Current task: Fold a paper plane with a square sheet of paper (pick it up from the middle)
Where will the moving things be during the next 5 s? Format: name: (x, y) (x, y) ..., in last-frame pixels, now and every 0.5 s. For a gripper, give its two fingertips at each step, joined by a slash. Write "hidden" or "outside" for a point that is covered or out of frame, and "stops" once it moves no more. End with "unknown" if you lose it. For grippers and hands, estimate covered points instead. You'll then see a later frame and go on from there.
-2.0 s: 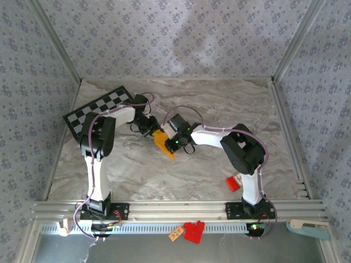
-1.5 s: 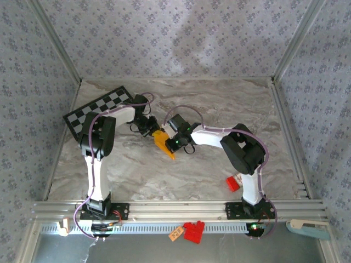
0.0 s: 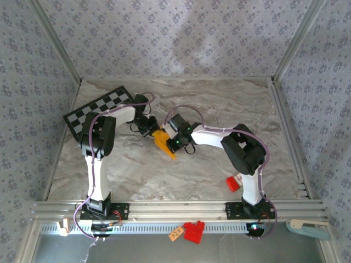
robot's left gripper: (159, 134)/(160, 133) (159, 134)/(160, 133) (159, 134)/(160, 133) (159, 133)/(160, 133) (151, 132)/(154, 129) (161, 141)/(162, 140) (160, 144)/(161, 143) (158, 146)/(159, 145) stops
robot's right gripper: (170, 146)/(170, 146) (169, 147)/(169, 147) (168, 146)/(168, 146) (168, 146)/(168, 146) (168, 146)/(168, 146) (168, 146)/(168, 146) (168, 146)/(168, 146) (168, 146)/(168, 146) (168, 145)/(168, 145) (170, 140)/(174, 139) (165, 147)/(166, 147)

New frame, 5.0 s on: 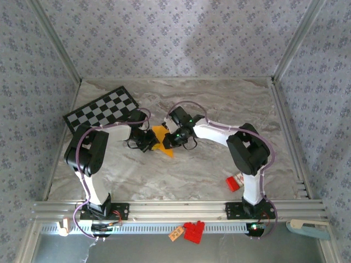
robot's left gripper: (158, 147)/(159, 146) (158, 147)/(159, 146) (158, 147)/(160, 145) (159, 146)/(161, 144) (159, 146)/(161, 145) (159, 146)/(161, 145) (160, 146)/(161, 145) (160, 146)/(161, 145) (160, 146)/(162, 144) (163, 142)/(165, 140) (165, 146)/(167, 145)
robot's right gripper: (165, 147)/(166, 147) (165, 152)/(166, 152) (166, 153)/(166, 153) (166, 154)/(167, 154) (166, 155)/(167, 154) (169, 158)/(170, 158) (171, 160)/(172, 160) (172, 157)/(173, 156) stops

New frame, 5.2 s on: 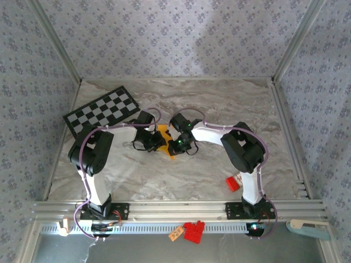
orange folded paper: (166, 139) (167, 138) (167, 136) (167, 136) (167, 136) (167, 136) (167, 136) (168, 135) (169, 135) stops
robot's left gripper: (164, 147)/(166, 146) (164, 146)/(165, 145) (157, 139)/(158, 138) (146, 130)/(149, 127) (149, 139)/(154, 133) (156, 140)/(160, 134) (159, 141)/(162, 137) (161, 139)/(163, 135) (162, 138)/(165, 135) (163, 137)/(164, 136) (161, 135)/(162, 134)
robot's right gripper: (172, 154)/(172, 154) (173, 154)/(173, 154) (173, 151)/(173, 151) (172, 148)/(175, 147) (168, 144)/(172, 143) (173, 147)/(177, 146) (173, 147)/(177, 146) (174, 146)/(178, 145) (175, 145)/(178, 145) (174, 145)/(179, 145) (176, 138)/(183, 136)

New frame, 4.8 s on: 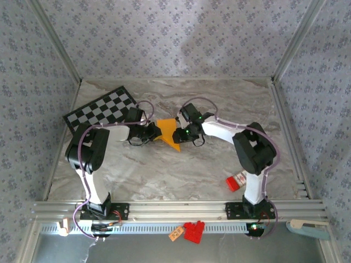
orange folded paper: (169, 133) (168, 131) (166, 133) (166, 135) (164, 136) stops
robot's left gripper: (162, 135)/(162, 135) (163, 131)/(163, 130) (161, 134)/(162, 133) (161, 135)/(162, 134) (157, 135)/(160, 131) (149, 140)/(153, 135) (156, 142)/(158, 138) (156, 143)/(158, 140) (156, 144)/(158, 141) (157, 142)/(159, 139) (159, 140)/(163, 135)
robot's right gripper: (176, 140)/(182, 139) (171, 142)/(178, 138) (170, 144)/(175, 141) (170, 145)/(175, 142) (171, 145)/(173, 143) stops

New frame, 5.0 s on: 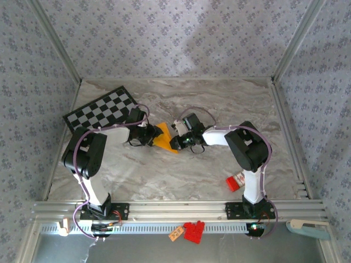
robot's left gripper: (159, 140)/(163, 135) (159, 144)/(164, 138) (159, 144)/(164, 138) (159, 144)/(164, 138) (159, 144)/(164, 138) (160, 137)/(164, 132) (165, 135)/(167, 133) (167, 137)/(168, 135) (167, 137)/(168, 136) (168, 137)/(169, 135) (166, 134)/(168, 132)

